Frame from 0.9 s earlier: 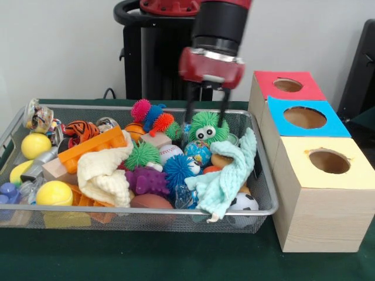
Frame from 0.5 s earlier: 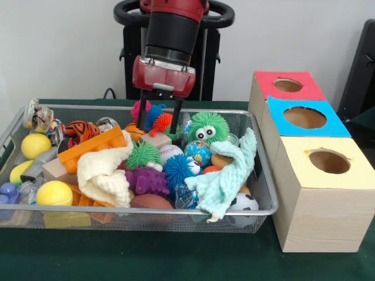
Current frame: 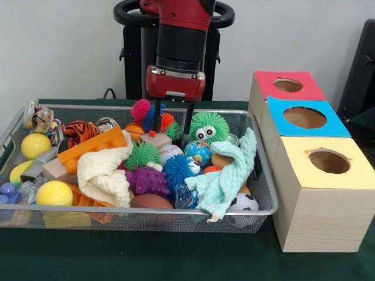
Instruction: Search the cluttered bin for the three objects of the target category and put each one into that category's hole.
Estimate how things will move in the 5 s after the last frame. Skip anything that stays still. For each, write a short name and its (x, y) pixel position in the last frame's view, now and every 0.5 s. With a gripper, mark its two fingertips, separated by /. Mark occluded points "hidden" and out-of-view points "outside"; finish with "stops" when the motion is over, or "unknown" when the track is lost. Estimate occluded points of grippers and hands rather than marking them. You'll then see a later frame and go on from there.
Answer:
gripper: (179, 132)/(158, 131) (207, 95)/(188, 95) (223, 58)/(204, 58) (251, 80)/(235, 81) (261, 97)/(245, 99) (261, 101)/(245, 103) (259, 102)/(243, 105) (255, 103)/(238, 107) stops

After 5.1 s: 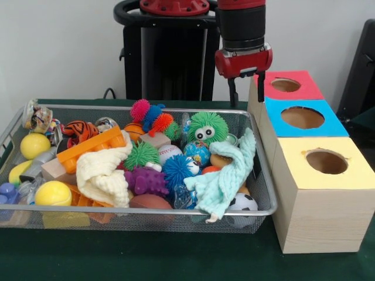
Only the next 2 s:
gripper: (255, 103)/(237, 107) (240, 105)/(223, 107) (217, 103)/(199, 104) (210, 96)/(191, 96) (195, 95)/(176, 95)

